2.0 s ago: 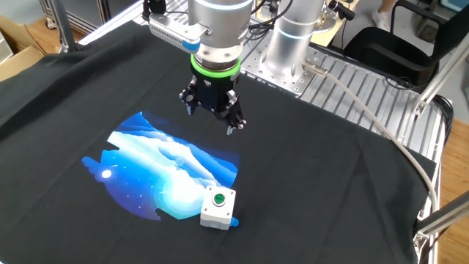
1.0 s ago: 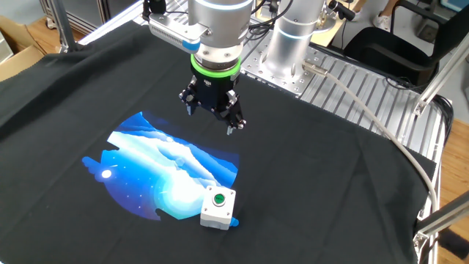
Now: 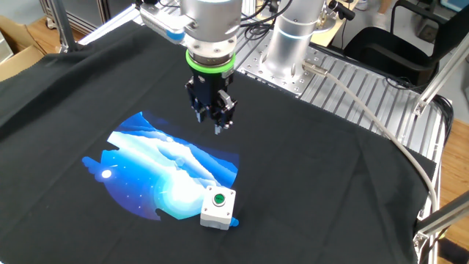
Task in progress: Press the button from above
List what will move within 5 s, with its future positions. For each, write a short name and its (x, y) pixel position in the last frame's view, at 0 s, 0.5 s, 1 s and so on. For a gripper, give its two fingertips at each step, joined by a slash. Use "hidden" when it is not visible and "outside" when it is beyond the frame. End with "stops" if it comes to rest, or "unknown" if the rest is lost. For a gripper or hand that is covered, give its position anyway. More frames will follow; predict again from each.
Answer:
gripper: (219, 133)/(203, 120) (212, 127)/(211, 127) (211, 127)/(211, 127) (210, 129)/(210, 129) (209, 130)/(209, 130) (209, 133)/(209, 133) (208, 136)/(208, 136) (208, 137)/(208, 137) (208, 140)/(208, 140) (209, 143)/(209, 143) (210, 148)/(210, 148)

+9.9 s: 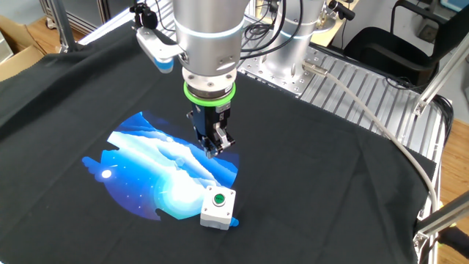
gripper: (211, 157)/(211, 157) (211, 158)/(211, 158) (210, 163)/(210, 163) (211, 170)/(211, 170) (212, 176)/(212, 176) (217, 180)/(217, 180) (218, 186)/(218, 186) (219, 191)/(219, 191) (220, 195)/(220, 195) (220, 198)/(220, 198) (219, 200)/(219, 200)

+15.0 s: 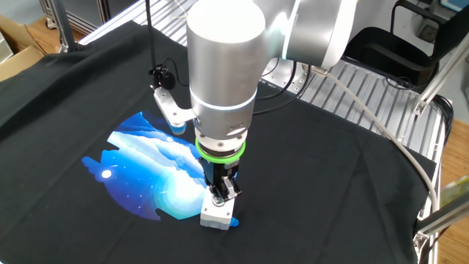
gripper: (219, 200)/(219, 200) (219, 201)/(219, 201) (219, 201)/(219, 201) (219, 201)/(219, 201) (219, 201)/(219, 201) (219, 202)/(219, 202) (220, 200)/(220, 200) (221, 195)/(221, 195) (220, 192)/(220, 192) (220, 192)/(220, 192) (219, 185)/(219, 185)

